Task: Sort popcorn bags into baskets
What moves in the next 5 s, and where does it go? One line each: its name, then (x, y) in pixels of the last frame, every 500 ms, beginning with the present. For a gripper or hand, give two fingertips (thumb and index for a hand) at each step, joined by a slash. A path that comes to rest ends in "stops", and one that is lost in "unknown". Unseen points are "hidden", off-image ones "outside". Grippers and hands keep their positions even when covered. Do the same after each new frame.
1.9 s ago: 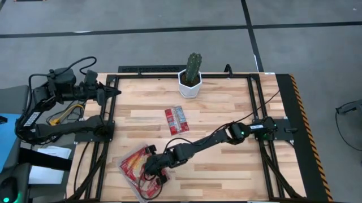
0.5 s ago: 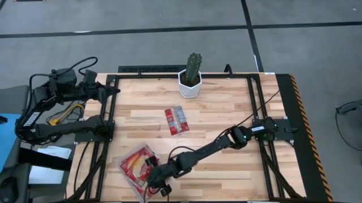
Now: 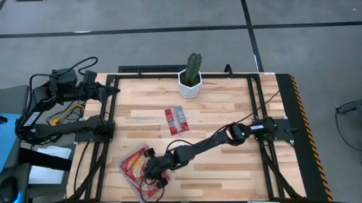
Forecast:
red and blue popcorn bag: (176, 120) (176, 120) (176, 120) (176, 120) (176, 120) (176, 120) (174, 122) (166, 133) (158, 154) (152, 172) (155, 180)
robot's left gripper: (116, 88)/(120, 89) (118, 92)/(121, 93) (126, 93)/(130, 94) (139, 91)/(144, 93) (156, 92)/(160, 95) (157, 92)/(162, 96) (157, 97)/(162, 99) (141, 93)/(143, 94) (118, 90)/(118, 91) (112, 94)/(113, 95) (111, 92)/(113, 92)
robot's right gripper: (145, 173)/(144, 172) (154, 136)/(155, 133) (189, 127)/(196, 120) (187, 133)/(194, 128) (181, 123)/(188, 119) (180, 121)/(187, 118) (183, 123)/(183, 123) (170, 124)/(170, 124) (153, 134)/(153, 133) (159, 168)/(159, 168) (160, 180)/(159, 180)

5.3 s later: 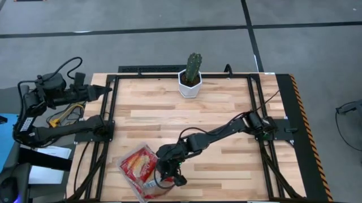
robot's left gripper: (110, 89)/(112, 89) (109, 89)/(112, 88) (109, 89)/(112, 87) (109, 89)/(112, 88) (107, 86)/(110, 86) (102, 83)/(103, 90) (125, 99)/(125, 106) (133, 104)/(134, 110) (141, 112)/(141, 118) (142, 119)/(141, 123) (142, 118)/(141, 123)
robot's right gripper: (161, 181)/(161, 181) (157, 181)/(157, 180) (158, 177)/(158, 177) (153, 173)/(150, 166) (153, 139)/(151, 130) (208, 99)/(207, 87) (230, 101)/(229, 92) (238, 104)/(238, 96) (233, 107)/(233, 99) (229, 110)/(229, 103) (225, 114)/(226, 107)

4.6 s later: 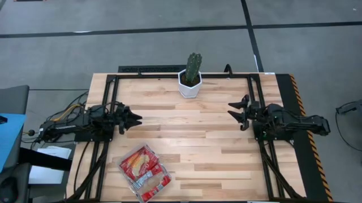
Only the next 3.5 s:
human hand: outside outside (1, 201)/(13, 186) (1, 195)/(14, 184) (1, 190)/(16, 183) (2, 185)/(17, 181) stops

